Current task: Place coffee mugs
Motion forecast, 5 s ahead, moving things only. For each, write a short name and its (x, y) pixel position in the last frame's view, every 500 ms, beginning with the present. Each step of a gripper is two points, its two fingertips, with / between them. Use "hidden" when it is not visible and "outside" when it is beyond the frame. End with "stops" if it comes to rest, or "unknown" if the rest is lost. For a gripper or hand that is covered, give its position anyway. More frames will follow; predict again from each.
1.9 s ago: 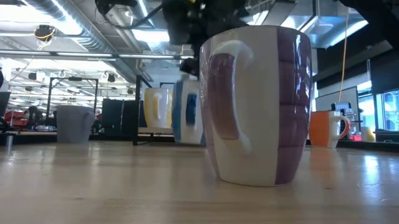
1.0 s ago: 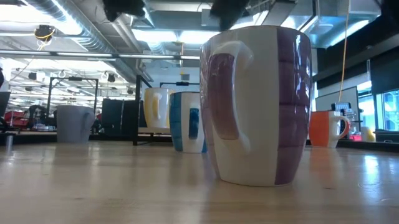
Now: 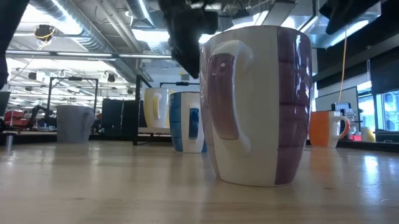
blue and white mug: (192, 122) (192, 122) (196, 112) (205, 93) (203, 97) (201, 100) (198, 104) (196, 106) (193, 109) (191, 111) (191, 112)
robot's left gripper: (197, 78)/(199, 73) (197, 111)/(198, 109) (200, 122)/(200, 122) (212, 81)/(212, 80) (206, 62)/(206, 62) (203, 89)/(203, 89) (202, 102)/(202, 102) (198, 106)/(198, 106) (195, 107)/(195, 107) stops
robot's right gripper: (345, 22)/(331, 32) (347, 38)/(334, 46) (339, 40)/(328, 47) (339, 40)/(328, 47) (335, 40)/(326, 47) (338, 62)/(332, 67) (333, 60)/(328, 65) (331, 60)/(327, 65) stops

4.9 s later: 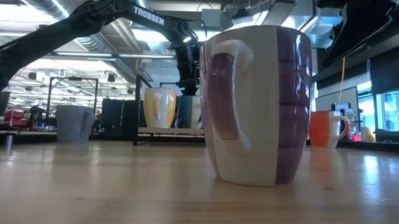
robot's left gripper: (195, 108)/(195, 109) (196, 107)/(195, 108) (198, 102)/(198, 104) (199, 95)/(199, 97) (210, 53)/(211, 53) outside (131, 30)/(131, 28) (112, 26)/(111, 21) outside outside outside
robot's right gripper: (329, 59)/(324, 65) (329, 59)/(325, 65) (329, 59)/(325, 65) (329, 59)/(325, 65) (327, 59)/(323, 64) (289, 25)/(286, 33) (257, 9)/(259, 19) (249, 5)/(252, 17) outside outside outside/(258, 16)

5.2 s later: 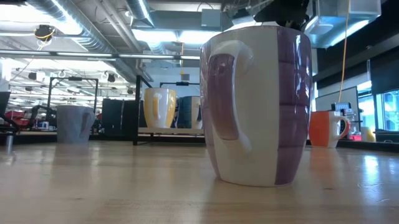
white mug with navy floral pattern: hidden hidden hidden hidden hidden (160, 72) (206, 111) (215, 120) (219, 121) stops
robot's left gripper: outside outside outside outside (36, 55)/(33, 54) (170, 75)/(170, 75) (210, 109)/(210, 109) (219, 114)/(219, 114) (219, 94)/(220, 93) (196, 29)/(195, 23) (137, 47)/(134, 41)
robot's right gripper: outside/(258, 18) (259, 2)/(257, 20) (259, 2)/(257, 21) (259, 4)/(258, 22) (287, 7)/(282, 21) (311, 45)/(305, 52) (326, 60)/(320, 64) (326, 60)/(320, 64) (318, 57)/(313, 62) (265, 17)/(262, 31) (220, 58)/(224, 66)

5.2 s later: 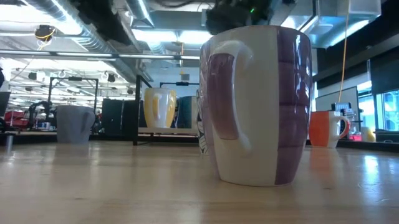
robot's left gripper: (131, 45)/(128, 39) (134, 43)/(131, 38) (136, 43)/(134, 38) (136, 43)/(134, 38) (137, 43)/(135, 38) (138, 43)/(136, 38) stops
robot's right gripper: (214, 78)/(220, 85) (215, 113)/(219, 115) (223, 117)/(223, 118) (233, 96)/(233, 97) (240, 83)/(240, 83) (237, 90)/(237, 90) (232, 99)/(232, 99) (229, 107)/(230, 107) (225, 107)/(228, 108) (222, 106)/(228, 108) (223, 99)/(231, 101)

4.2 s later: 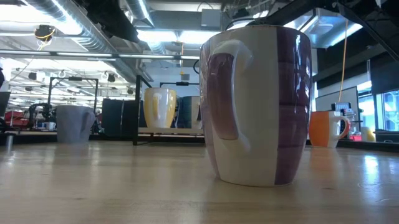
robot's left gripper: (139, 41)/(138, 36) (139, 41)/(138, 36) (140, 41)/(138, 36) (140, 40)/(139, 35) (143, 38)/(142, 33) (157, 48)/(154, 34) (171, 11)/outside outside outside outside outside
robot's right gripper: (224, 107)/(227, 108) (221, 106)/(228, 108) (224, 86)/(231, 89) (225, 42)/(232, 45) outside/(248, 4) outside/(280, 4) outside outside outside outside outside

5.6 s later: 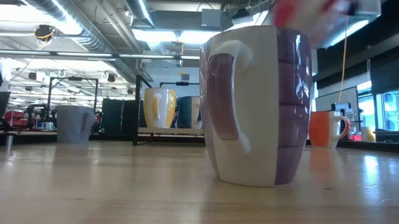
red and white mug: (307, 12) (264, 20) hidden hidden hidden hidden hidden hidden hidden hidden hidden
robot's right gripper: (307, 20)/(307, 20) (268, 24)/(268, 24) (261, 64)/(261, 64) (254, 93)/(254, 93) (253, 106)/(253, 106) (252, 105)/(252, 105) (249, 107)/(249, 107) (246, 106)/(249, 106) (244, 97)/(249, 98) (238, 48)/(242, 51) outside

